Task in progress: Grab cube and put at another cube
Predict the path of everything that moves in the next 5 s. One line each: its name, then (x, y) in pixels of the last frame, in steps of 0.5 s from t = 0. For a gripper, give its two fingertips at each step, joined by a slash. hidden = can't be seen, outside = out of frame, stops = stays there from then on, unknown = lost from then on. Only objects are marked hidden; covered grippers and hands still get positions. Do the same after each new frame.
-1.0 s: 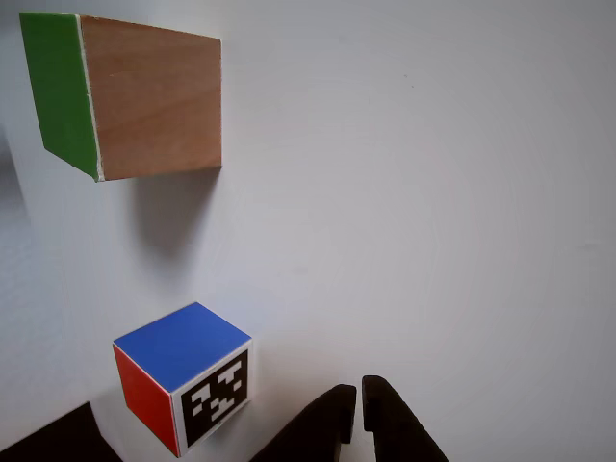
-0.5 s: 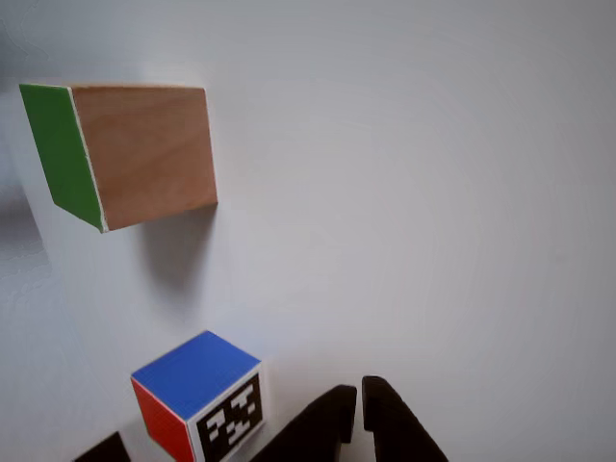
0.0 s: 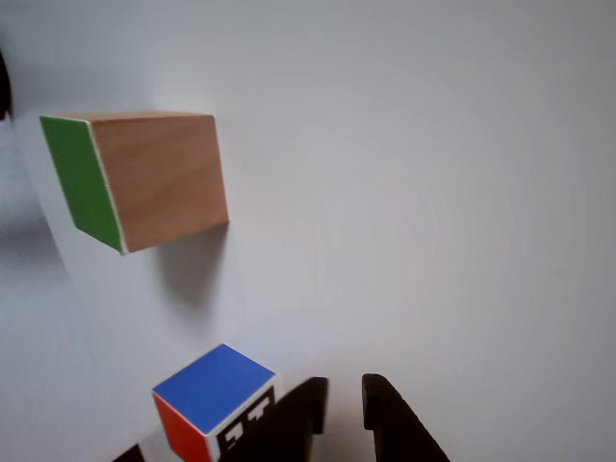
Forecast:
wooden block with green top: (141, 177) (283, 189) (262, 223) (247, 288) (231, 317) (244, 346) (257, 375) (261, 385) stops
black robot gripper: (322, 378)/(369, 375) (207, 370)/(371, 372) (121, 381)/(371, 371) (66, 395)/(371, 371) (73, 394)/(371, 372) (111, 385)/(371, 372) (148, 376)/(371, 372) (166, 373)/(371, 372) stops

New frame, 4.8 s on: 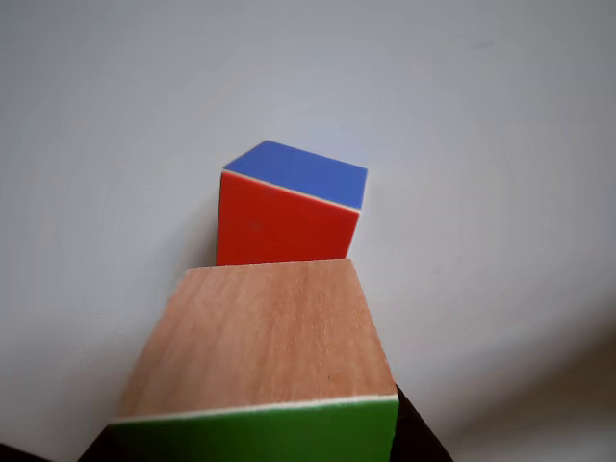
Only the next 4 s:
wooden block with green top: (260, 383) (260, 383) (258, 384) (309, 295) (361, 206) (219, 331) (103, 429) (96, 420) (94, 418)
black robot gripper: (168, 373)/(371, 372) (168, 373)/(371, 372) (165, 373)/(371, 372) (145, 377)/(371, 372) (125, 381)/(371, 372) (248, 383)/(369, 374) (347, 385)/(369, 376) stops

